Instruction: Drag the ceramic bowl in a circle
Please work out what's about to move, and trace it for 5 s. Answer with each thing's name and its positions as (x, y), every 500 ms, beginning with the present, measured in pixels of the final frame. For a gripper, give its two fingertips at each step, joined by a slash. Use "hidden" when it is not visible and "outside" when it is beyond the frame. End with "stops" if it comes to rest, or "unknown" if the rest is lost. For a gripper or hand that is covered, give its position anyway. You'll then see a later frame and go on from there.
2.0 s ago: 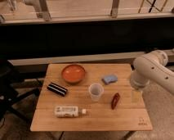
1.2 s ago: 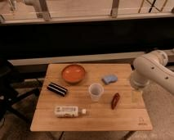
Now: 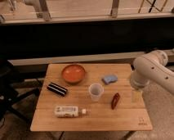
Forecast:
robot's right gripper: (134, 102)/(128, 82) (125, 96)/(118, 77) (120, 92)/(112, 74) (117, 90)/(108, 73) (111, 87)/(101, 71) (107, 85)/(96, 70) (106, 84)/(94, 70) (103, 83)/(91, 69) (101, 82)/(89, 68) (99, 81)/(87, 68) (98, 80)/(85, 68)

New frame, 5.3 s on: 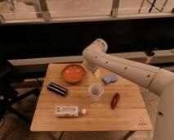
robot's right gripper: (97, 80)/(84, 68) (95, 80)/(82, 68) (94, 80)/(81, 69) (92, 80)/(80, 70) (92, 81)/(79, 70) (91, 80)/(79, 71) (91, 80)/(79, 71) stops

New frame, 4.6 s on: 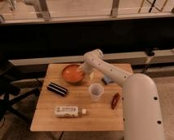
orange ceramic bowl: (73, 74) (73, 74) (73, 74) (73, 74) (73, 74) (73, 74) (73, 74) (73, 73) (75, 73) (76, 73) (77, 74)
robot's right gripper: (90, 81)/(79, 72) (89, 81)/(78, 72) (90, 82)/(79, 72) (90, 82)/(79, 72) (89, 83)/(79, 73) (89, 83)/(79, 73) (88, 82)/(80, 75) (84, 80)/(81, 77) (84, 80)/(84, 79) (85, 80)/(84, 80) (86, 82)/(85, 81)

